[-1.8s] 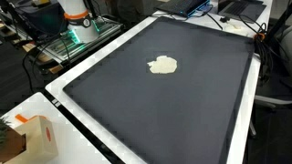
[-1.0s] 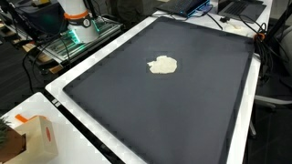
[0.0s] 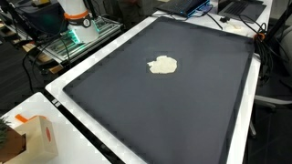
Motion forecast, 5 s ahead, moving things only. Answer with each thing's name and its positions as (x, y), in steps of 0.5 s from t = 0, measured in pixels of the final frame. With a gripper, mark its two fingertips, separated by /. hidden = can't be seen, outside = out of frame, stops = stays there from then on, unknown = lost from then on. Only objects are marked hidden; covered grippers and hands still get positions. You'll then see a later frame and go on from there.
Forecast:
white dough scraper: hidden hidden hidden hidden (151, 4) (164, 13) (170, 23) (169, 33) (167, 40) (169, 41) (171, 40)
gripper: outside outside outside outside outside (164, 13)/(165, 12) (168, 24)/(168, 23) (165, 34)/(165, 34) (163, 41)/(163, 40) (164, 41)/(164, 40) (165, 39)/(166, 39)

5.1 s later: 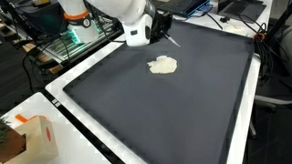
white dough scraper: (172, 40) (169, 31) (163, 23) (155, 20) (146, 20) (140, 25) (138, 35) (139, 45) (138, 52) (139, 55) (143, 56)
gripper: (166, 37)/(166, 37) (165, 28)/(166, 27) (160, 18)/(161, 17) (153, 15)/(154, 14) (143, 14)/(144, 14) (139, 19)/(140, 19) (139, 31)/(139, 32) (139, 42)/(140, 42) (140, 49)/(140, 50) (141, 53)/(141, 53) (145, 54)/(146, 54)

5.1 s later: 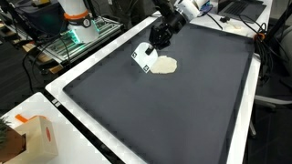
white dough scraper: (145, 56) (151, 56) (157, 46) (162, 32) (162, 19) (161, 11) (162, 7) (162, 13) (162, 24) (162, 35) (162, 46)
gripper: (147, 54)/(148, 55) (154, 54)/(154, 55) (160, 44)/(160, 44) (164, 30)/(164, 30) (162, 17)/(163, 17) (162, 9)/(162, 9) (163, 4)/(163, 4) (163, 4)/(163, 4) (163, 19)/(162, 18) (164, 40)/(164, 39) (163, 49)/(162, 49)

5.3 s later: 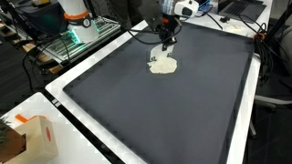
white dough scraper: (162, 51) (162, 52) (161, 53) (157, 55) (155, 56) (157, 56) (163, 55) (164, 54) (159, 56) (151, 55) (149, 51)
small piece of dough: (161, 57) hidden hidden hidden hidden hidden hidden hidden (156, 58) (150, 58) (148, 58)
gripper: (164, 50)/(163, 50) (164, 52)/(164, 52) (163, 52)/(163, 52) (159, 54)/(159, 54) (155, 56)/(155, 55) (159, 55)/(158, 55) (166, 54)/(165, 54) (167, 54)/(167, 53) (162, 55)/(162, 54) (153, 55)/(153, 54) (150, 51)/(150, 50)

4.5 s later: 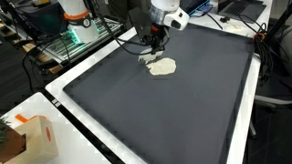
white dough scraper: (151, 55) (148, 50) (152, 41) (161, 29) (165, 25) (167, 25) (168, 26) (170, 26) (171, 32) (172, 38) (173, 43)
gripper: (153, 54)/(152, 54) (150, 50)/(150, 50) (154, 40)/(154, 40) (162, 29)/(163, 28) (165, 24)/(165, 24) (166, 21)/(167, 21) (166, 21)/(167, 21) (171, 26)/(171, 25) (172, 33)/(172, 33) (171, 38)/(172, 37) (170, 44)/(170, 43)

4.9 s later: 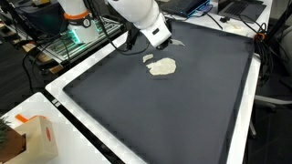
white dough scraper: (173, 42) (175, 45) (177, 46) (178, 46) (181, 44) (184, 35) (183, 29) (177, 27) (169, 26) (168, 20) (168, 16)
gripper: (170, 43)/(170, 42) (170, 45)/(171, 45) (172, 46)/(172, 46) (172, 47)/(173, 46) (174, 43)/(175, 43) (179, 33)/(180, 32) (179, 25)/(179, 25) (173, 23)/(174, 23) (166, 22)/(167, 22) (166, 15)/(167, 15) (167, 13)/(168, 13)

